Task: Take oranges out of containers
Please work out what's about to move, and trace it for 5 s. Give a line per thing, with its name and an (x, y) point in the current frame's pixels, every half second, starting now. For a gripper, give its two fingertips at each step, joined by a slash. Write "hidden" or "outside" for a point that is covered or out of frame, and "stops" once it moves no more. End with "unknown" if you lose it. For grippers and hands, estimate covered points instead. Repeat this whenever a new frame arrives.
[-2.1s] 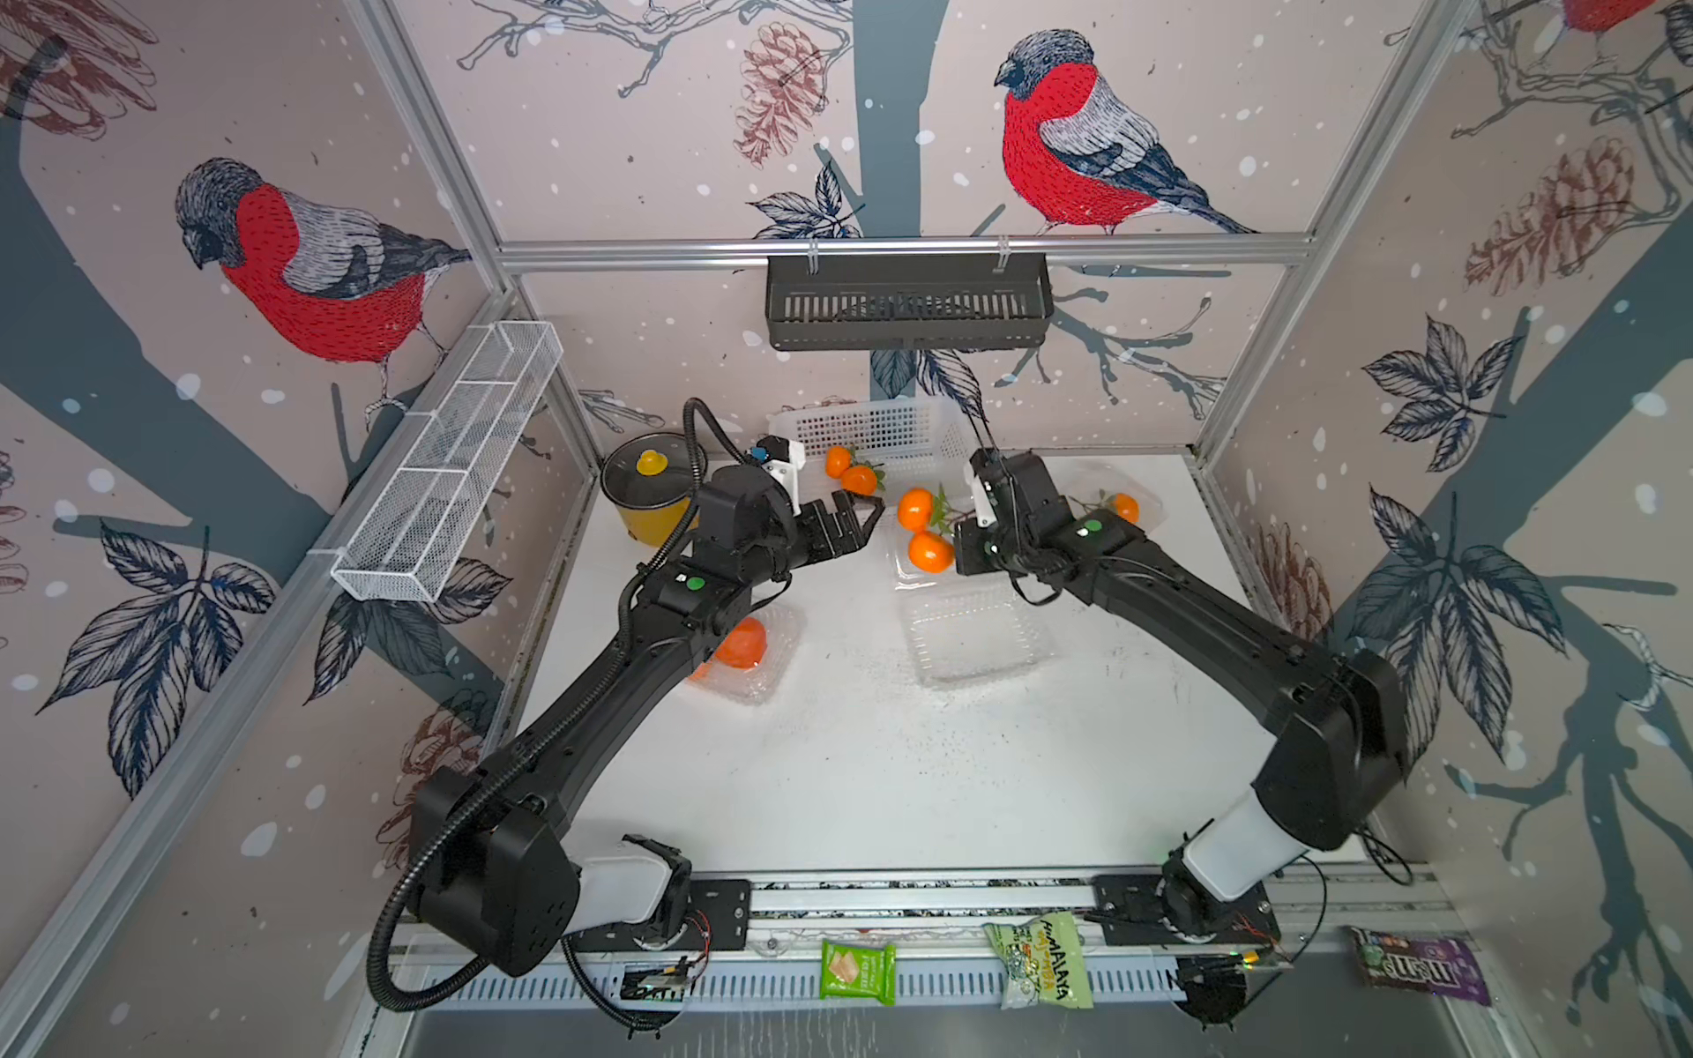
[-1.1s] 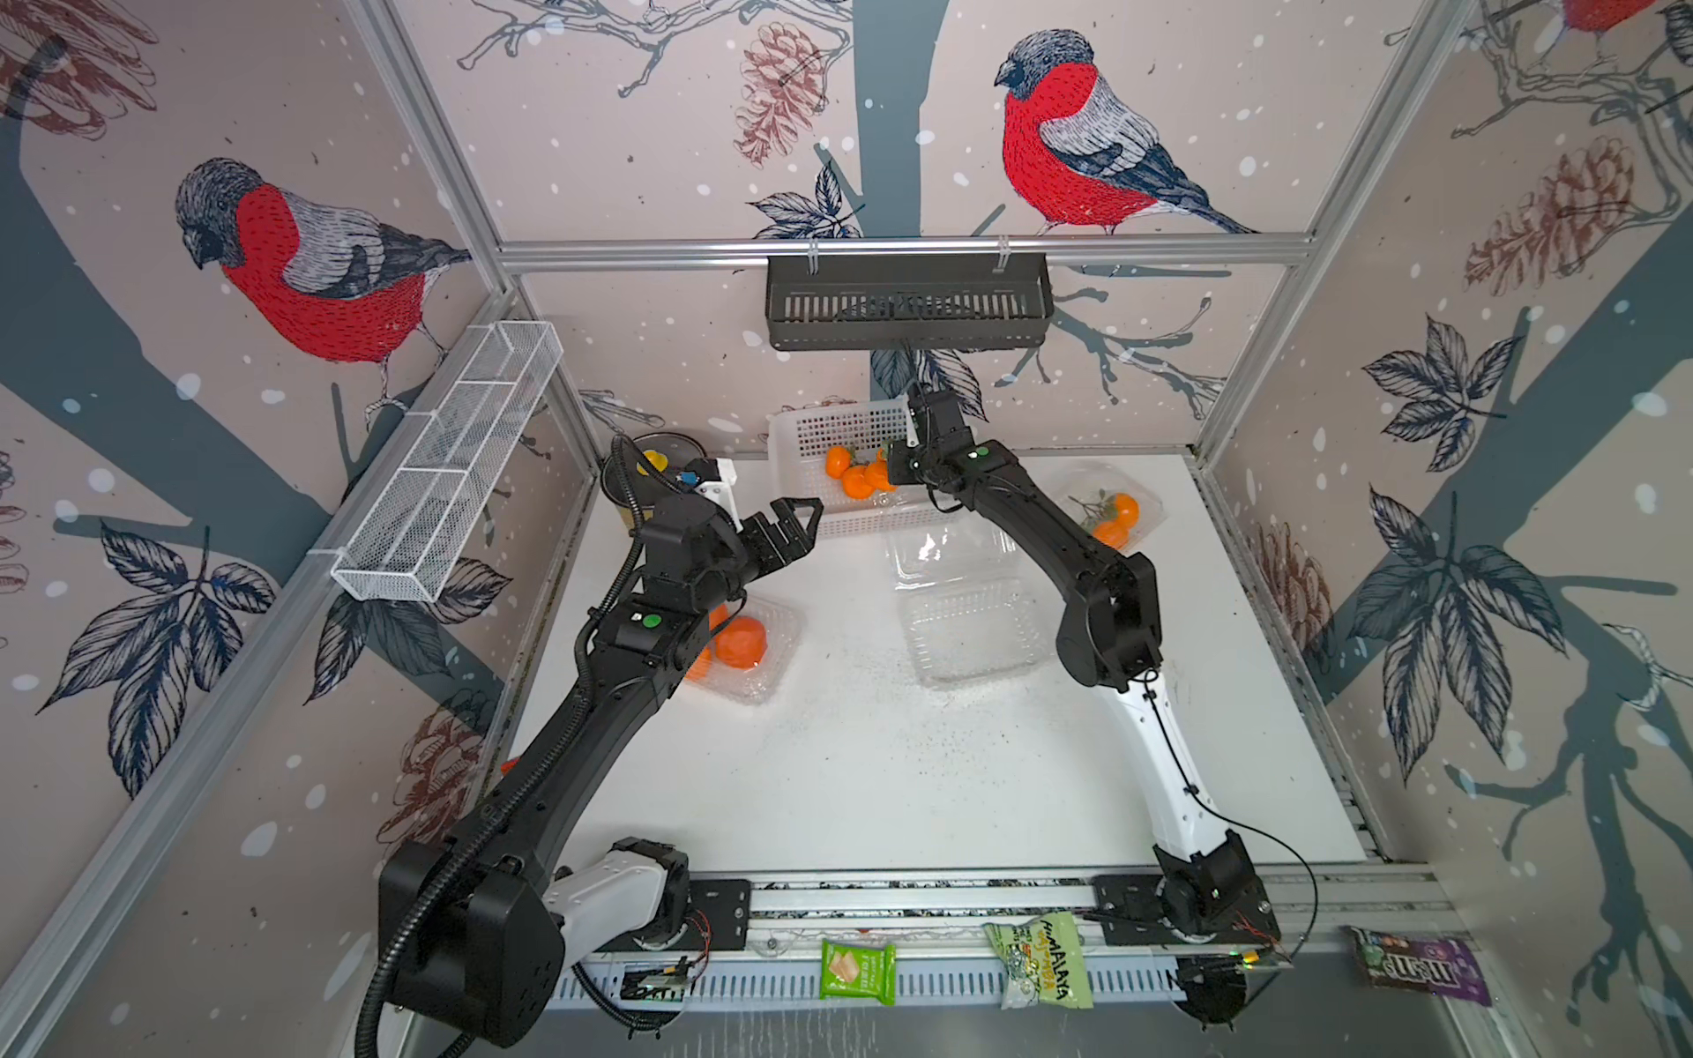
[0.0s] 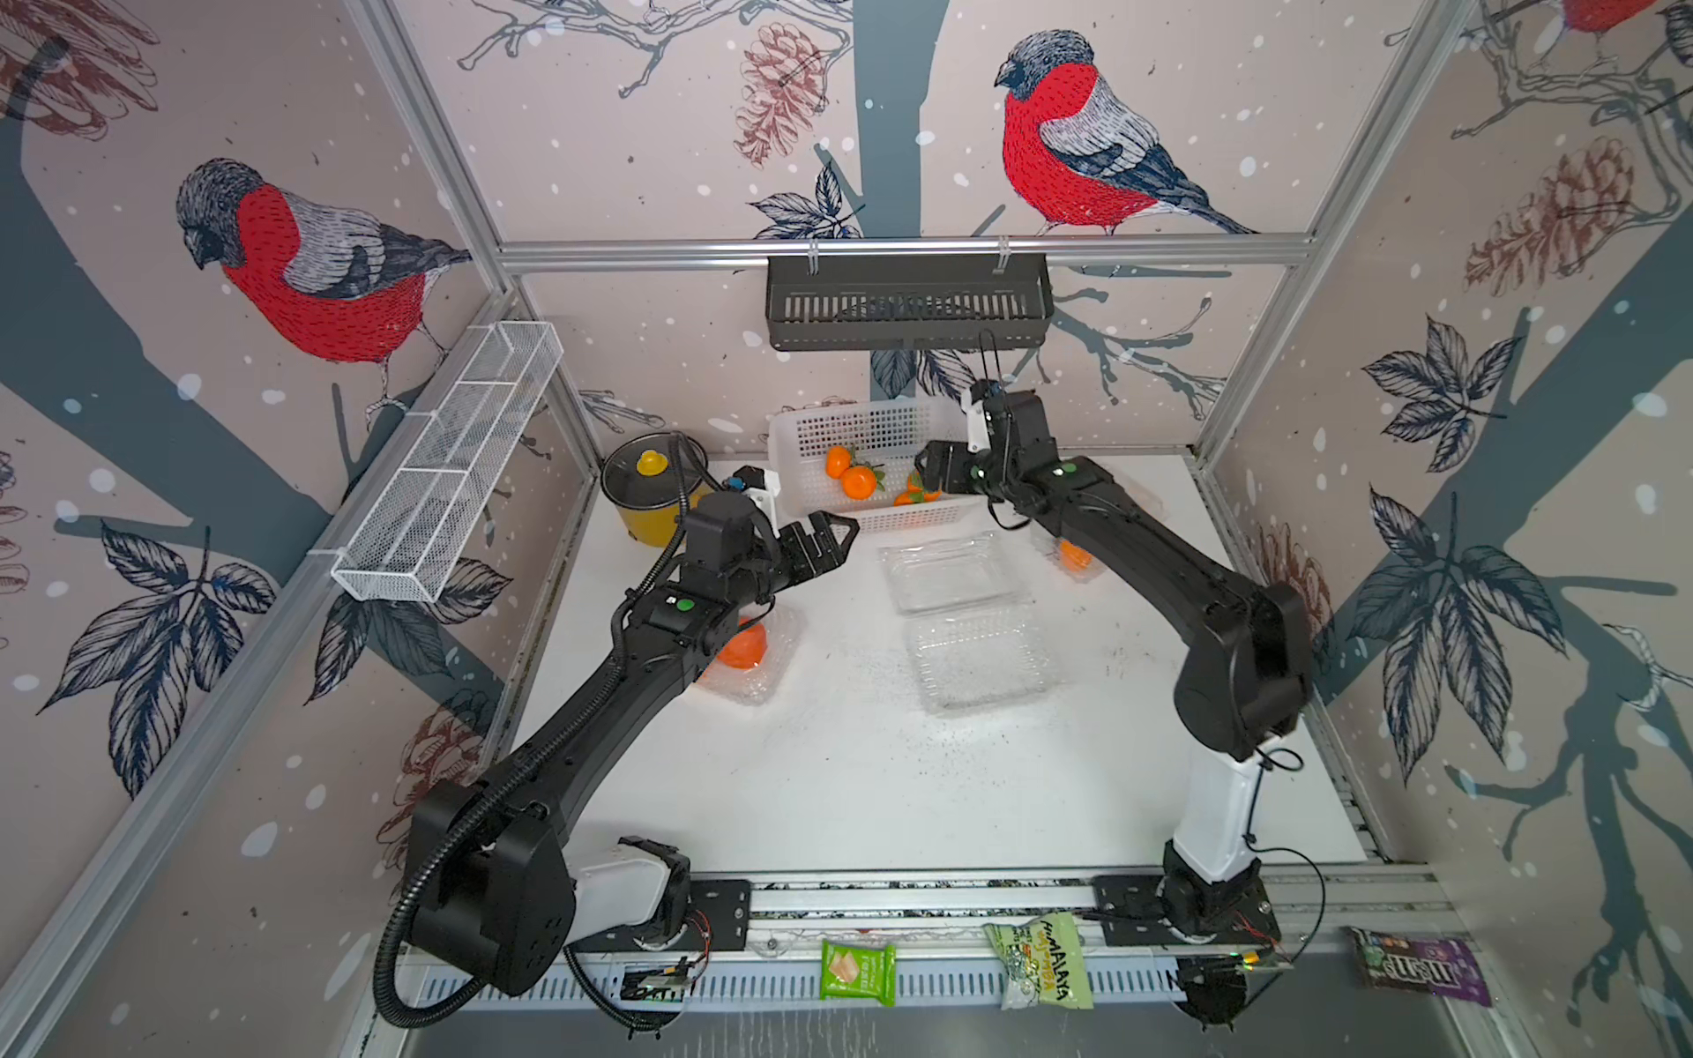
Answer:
open clear clamshell container: (966, 624) (966, 624) (984, 622) (1015, 633) (1045, 645) (1147, 641) (1161, 621) (1148, 608) stops
clear clamshell with three leafy oranges: (1095, 518) (1095, 518) (1095, 518) (1100, 517) (1106, 516) (1124, 489) (1124, 489) (1124, 489) (1124, 489) (1117, 489) (1061, 496)
robot's left gripper: (808, 546)/(855, 525) (836, 596)/(880, 573) (849, 596)/(893, 574) (861, 588)/(903, 565) (863, 581)/(904, 559) (865, 584)/(905, 563) (878, 579)/(918, 558) (908, 555)/(950, 534) (929, 537)/(975, 517) (923, 557)/(971, 538) (910, 563)/(959, 545)
robot's right gripper: (917, 460)/(967, 462) (1020, 630)/(1063, 634) (1047, 657)/(1061, 659) (1085, 692)/(1091, 695) (1105, 705)/(1108, 707) (1188, 725)/(1192, 730) (1170, 611)/(1221, 667) (1148, 541)/(1199, 584) (1145, 469)/(1191, 504) (1128, 444)/(1173, 469) (1047, 453)/(1098, 457)

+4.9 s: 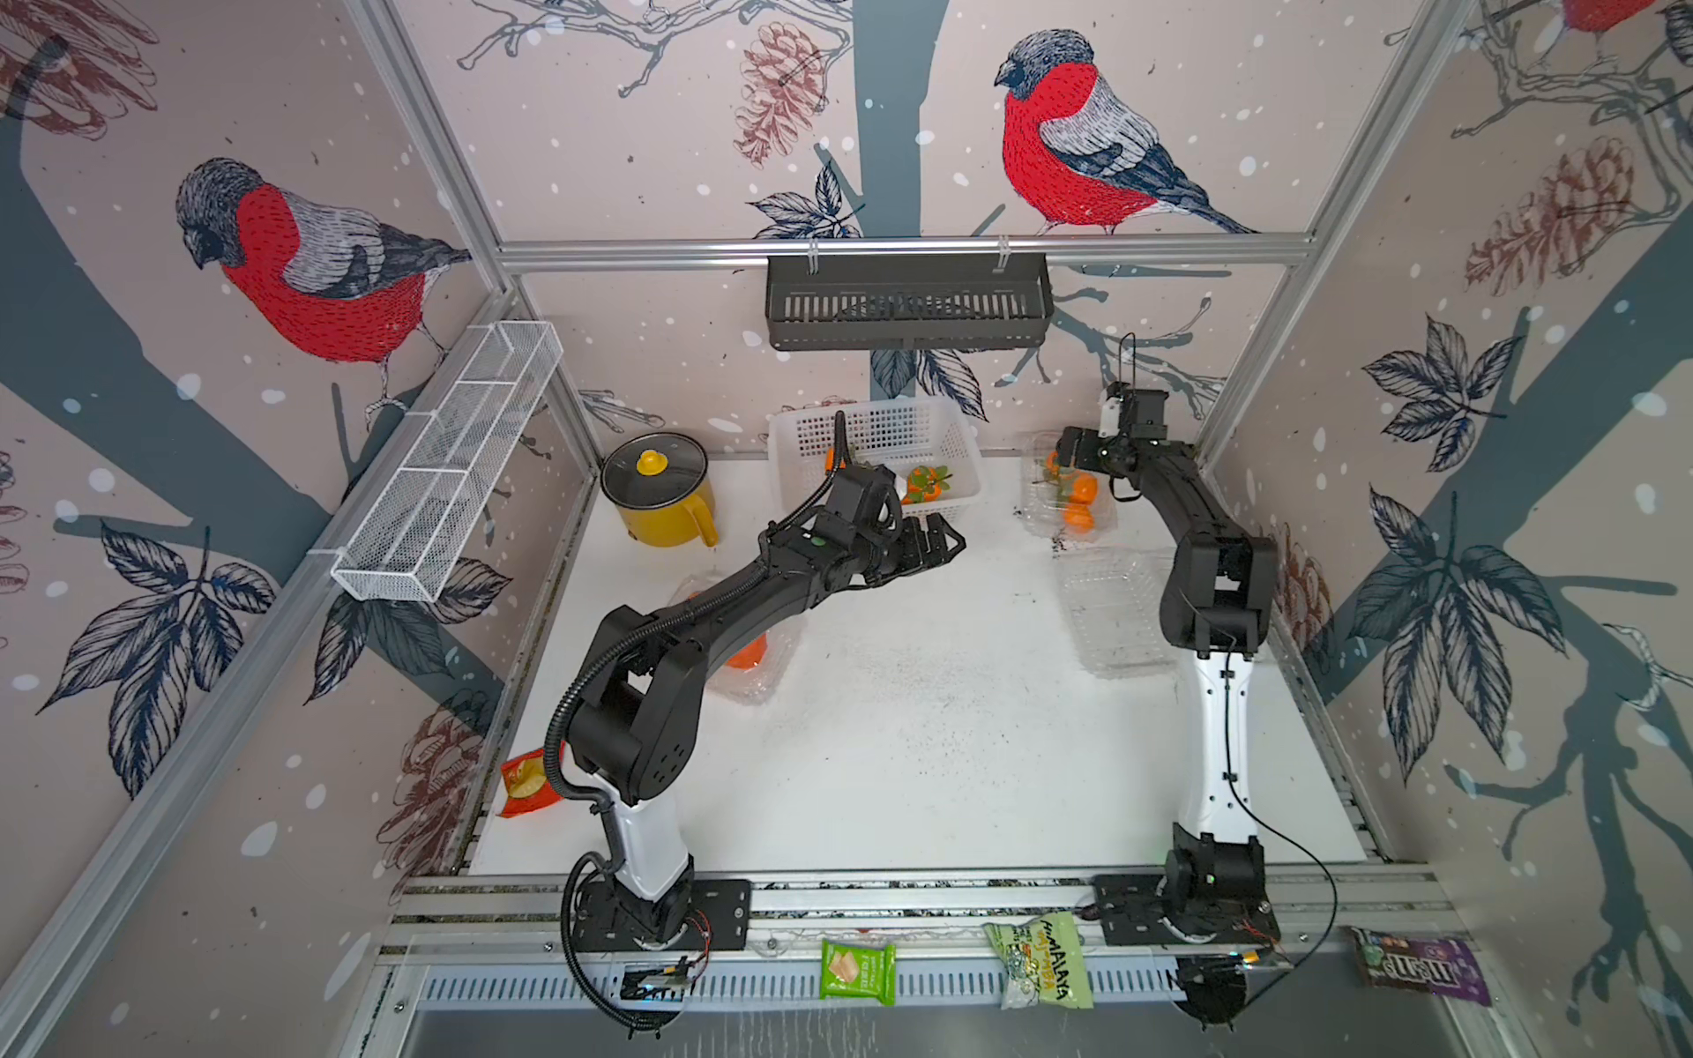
clear clamshell with three leafy oranges: (1066, 495) (1040, 505) (1016, 535) (1019, 550) (1019, 553) (1014, 612) (1009, 631) (976, 625) (917, 616) stops
robot's left gripper: (914, 561)/(963, 543) (895, 568)/(943, 551) (882, 577)/(931, 560) (881, 582)/(929, 565) (868, 580)/(918, 563) (865, 586)/(915, 569) (866, 595)/(916, 578) (866, 597)/(914, 581) (826, 595)/(875, 577) (830, 560)/(882, 543) (847, 581)/(897, 567)
robot's right gripper: (1057, 447)/(1107, 455) (1024, 476)/(1074, 476) (1003, 539)/(1056, 536) (1063, 496)/(1122, 511) (996, 474)/(1044, 485) (972, 531)/(1021, 532) (1002, 546)/(1060, 553) (957, 580)/(1011, 586) (931, 534)/(989, 537) (936, 607)/(985, 623) (932, 577)/(976, 594)

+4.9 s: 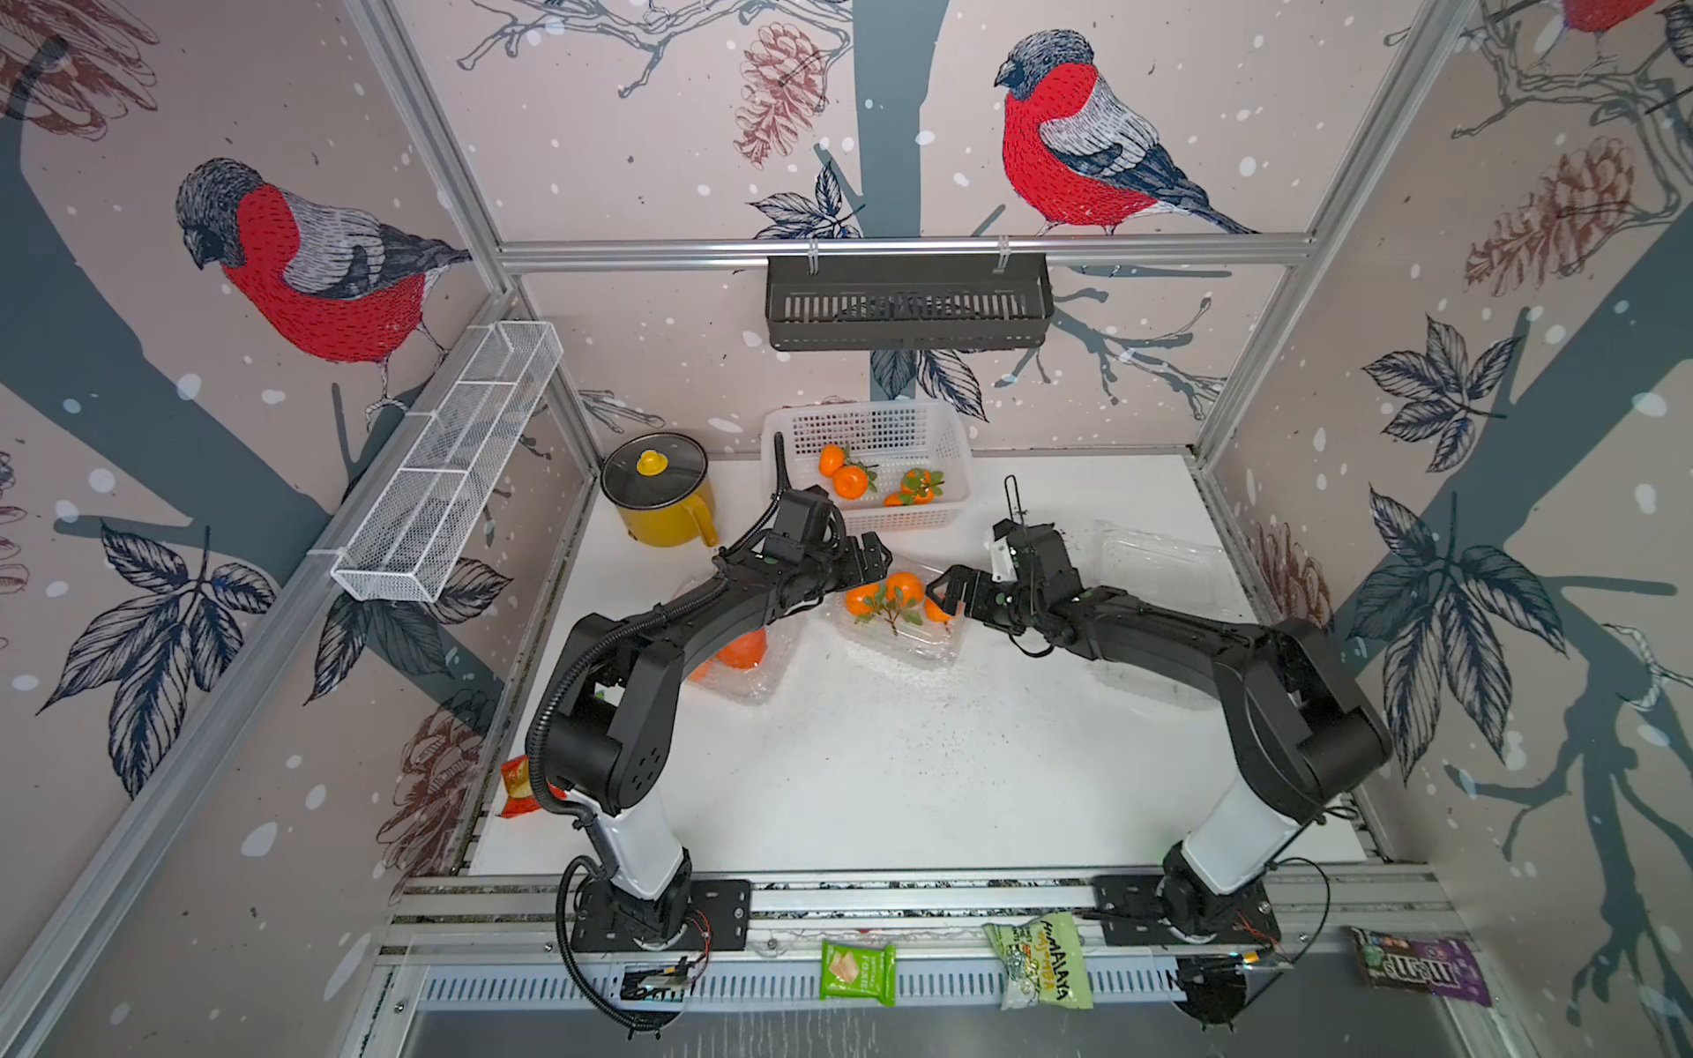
clear clamshell with three leafy oranges: (902, 611) (947, 616) stops
robot's left gripper: (840, 573)/(891, 557) (872, 596)/(924, 585) (888, 559)/(938, 547) (913, 568)/(960, 555) stops
robot's right gripper: (928, 590)/(974, 606) (936, 538)/(981, 554) (993, 560)/(1037, 582) (982, 613)/(1002, 644) (984, 616)/(997, 648) (993, 614)/(1001, 648) (995, 609)/(998, 643) (999, 610)/(998, 643) (999, 614)/(998, 646) (1001, 609)/(999, 641) (1008, 603)/(1002, 632)

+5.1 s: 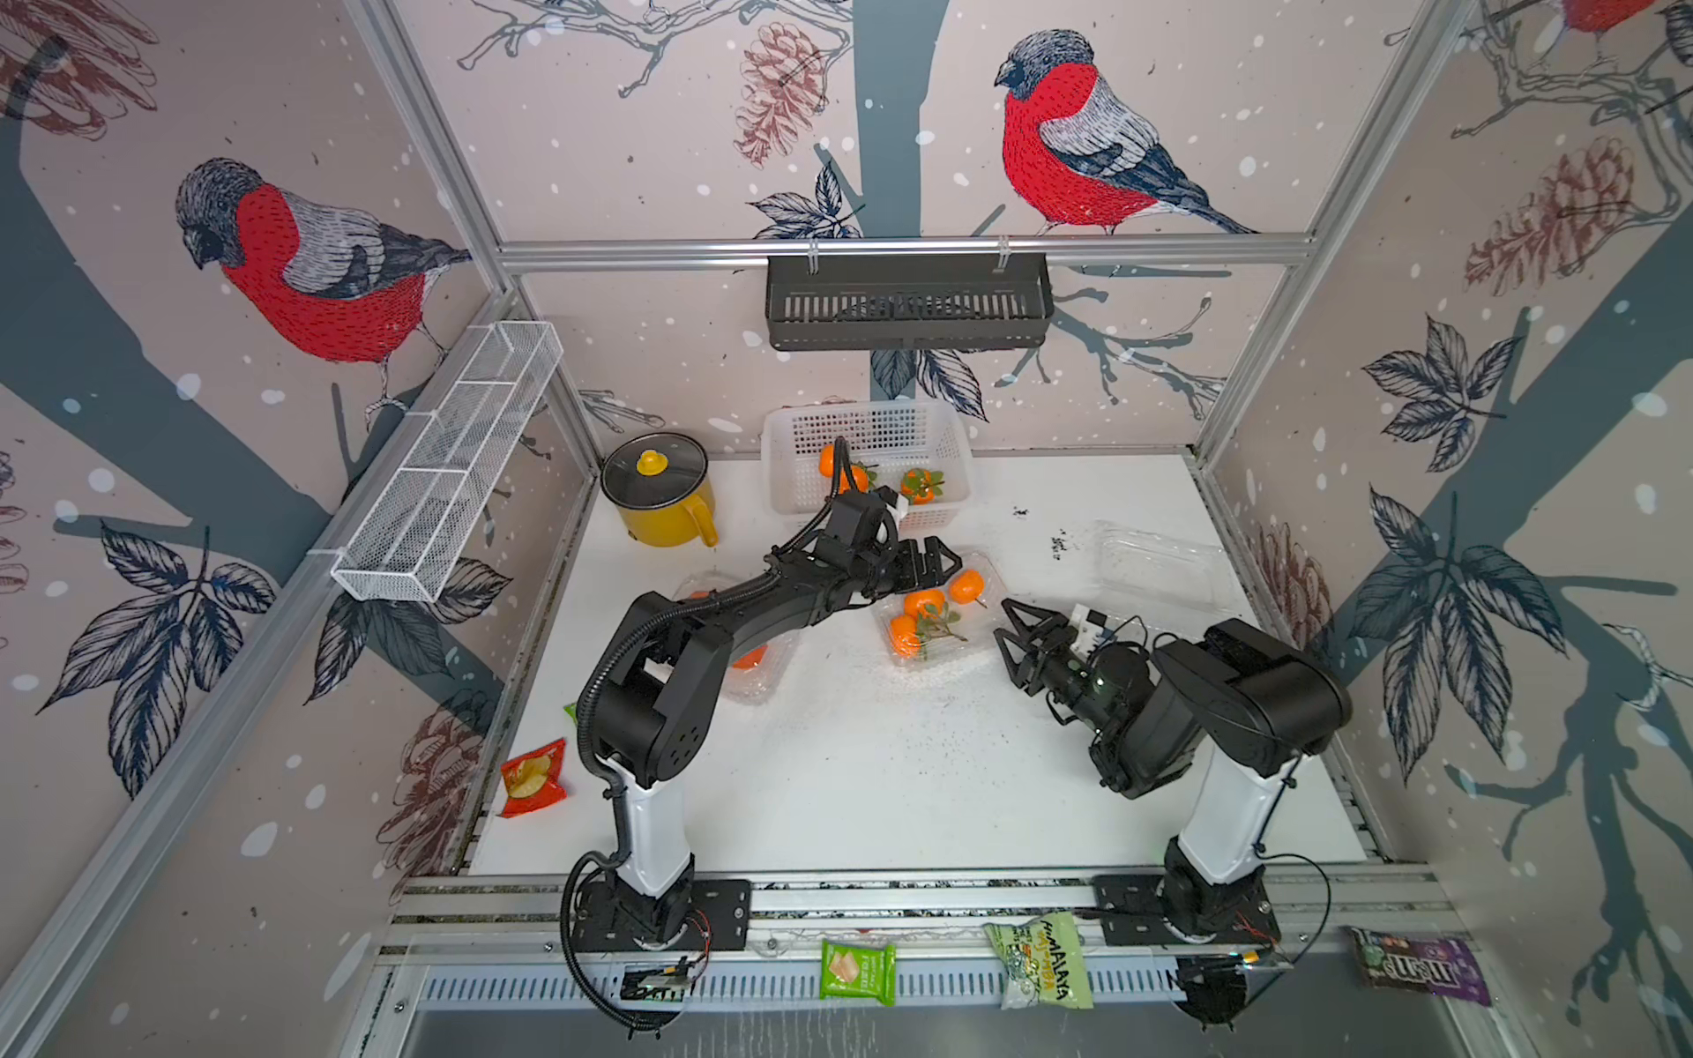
clear clamshell with three leafy oranges: (942, 611) (950, 614) (957, 618) (961, 619) (963, 619) (928, 615) (894, 611) stops
robot's left gripper: (913, 576)/(959, 564) (913, 574)/(959, 563) (908, 586)/(955, 574) (904, 565)/(953, 553) (909, 577)/(958, 565) (894, 553)/(943, 539) (889, 543)/(940, 532) (864, 569)/(914, 556) stops
robot's right gripper: (1004, 604)/(997, 633) (1007, 603)/(1004, 622) (1008, 588)/(1009, 603) (1030, 578)/(1037, 595) (1017, 620)/(1029, 635) (963, 635)/(976, 647) (955, 644)/(965, 658) (949, 637)/(956, 651) stops

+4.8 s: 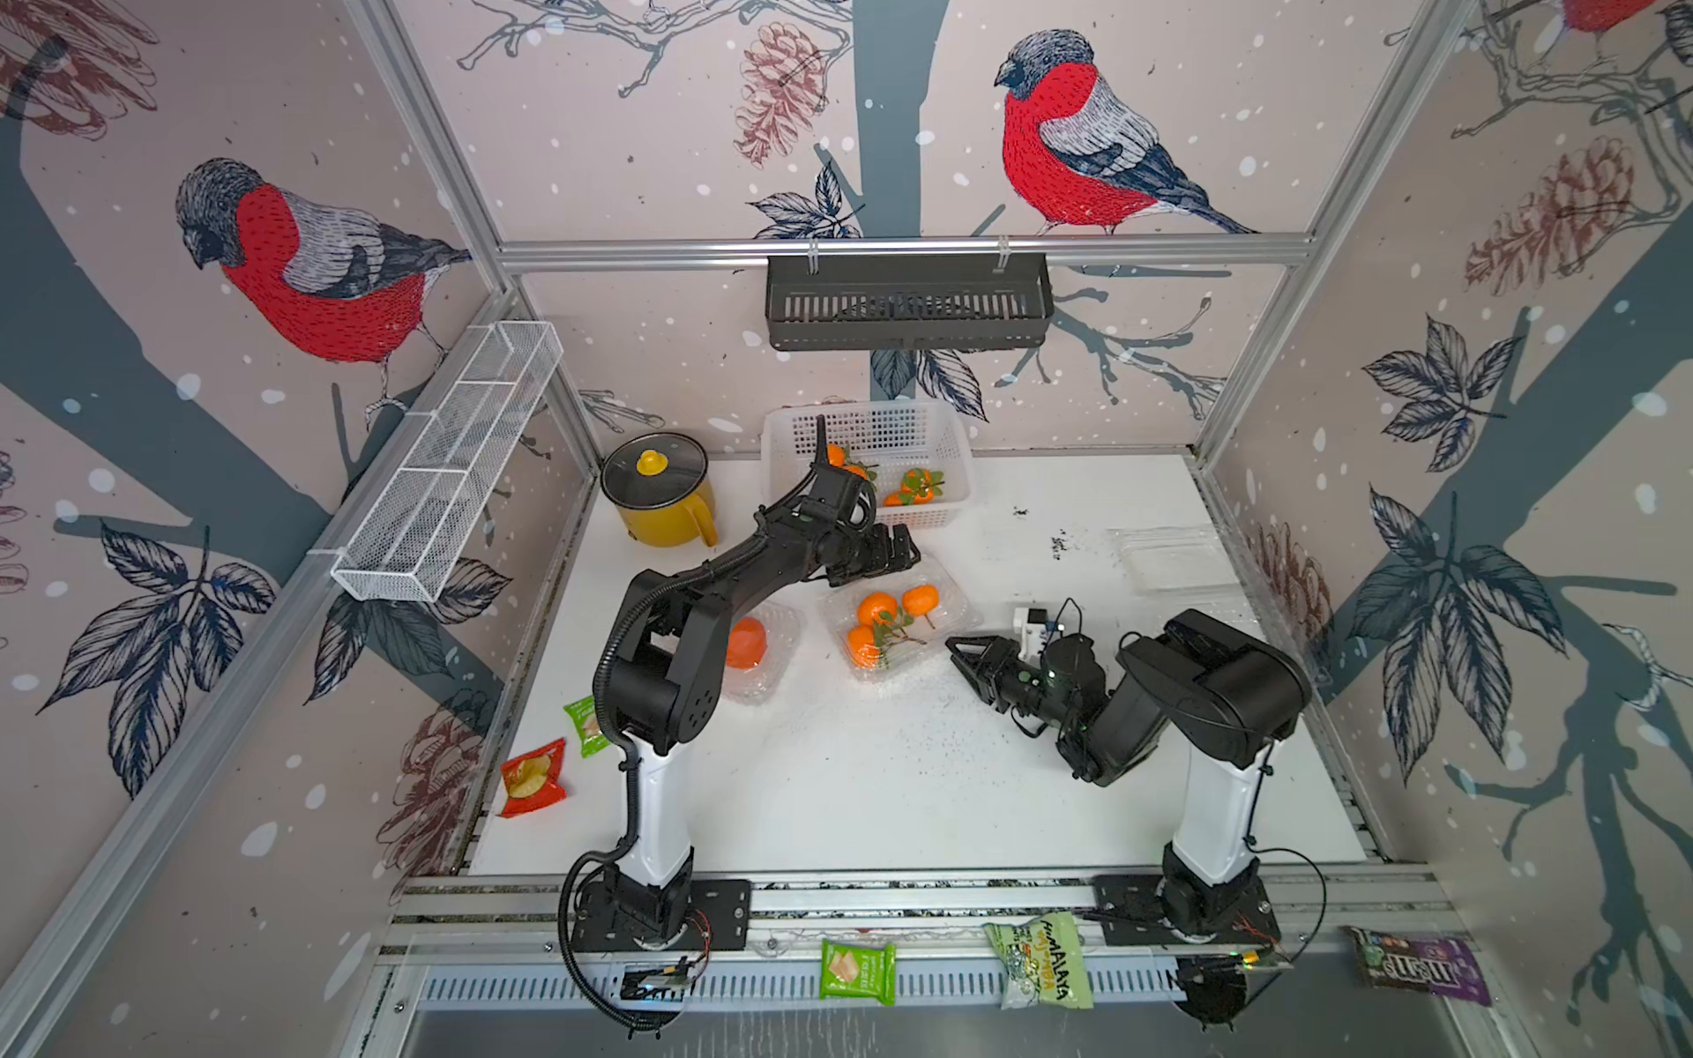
robot's left gripper: (870, 570)/(920, 558) (873, 570)/(923, 558) (875, 571)/(924, 559) (877, 572)/(927, 560) (880, 559)/(930, 547) (890, 566)/(944, 560) (877, 595)/(932, 589) (873, 556)/(930, 549) (818, 629)/(865, 604) (839, 646)/(879, 613) (827, 679)/(867, 641)
robot's right gripper: (948, 642)/(953, 656) (949, 630)/(952, 646) (956, 627)/(956, 644) (957, 616)/(957, 635) (958, 632)/(965, 650) (960, 621)/(971, 638) (958, 630)/(970, 645) (940, 630)/(948, 648) (948, 610)/(955, 638) (960, 551)/(998, 582) (900, 556)/(950, 548)

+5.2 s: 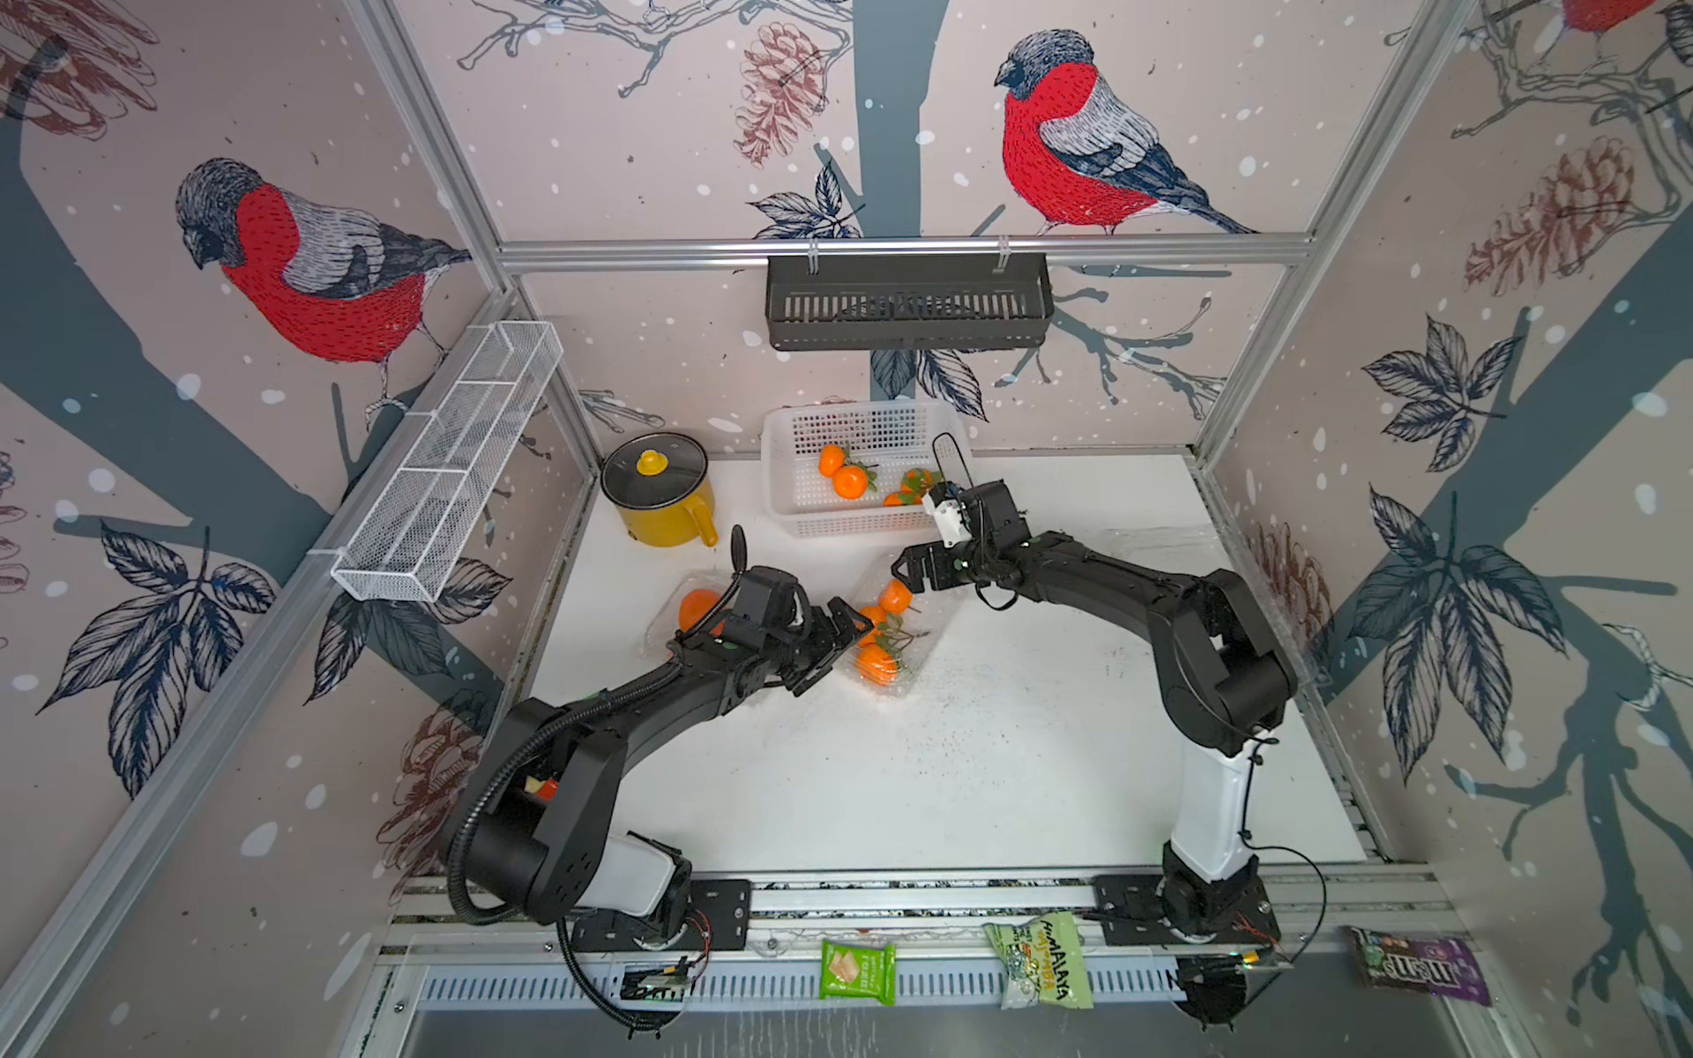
clear clamshell with three leafy oranges: (894, 624) (904, 612) (914, 600) stops
robot's left gripper: (833, 663)/(872, 626) (856, 578)/(897, 547) (837, 558)/(884, 534) (877, 671)/(901, 642) (910, 659)/(923, 635) stops
robot's right gripper: (892, 571)/(940, 561) (925, 601)/(974, 607) (952, 592)/(995, 614) (962, 585)/(1000, 612) (948, 590)/(987, 616) (939, 593)/(976, 619) stops

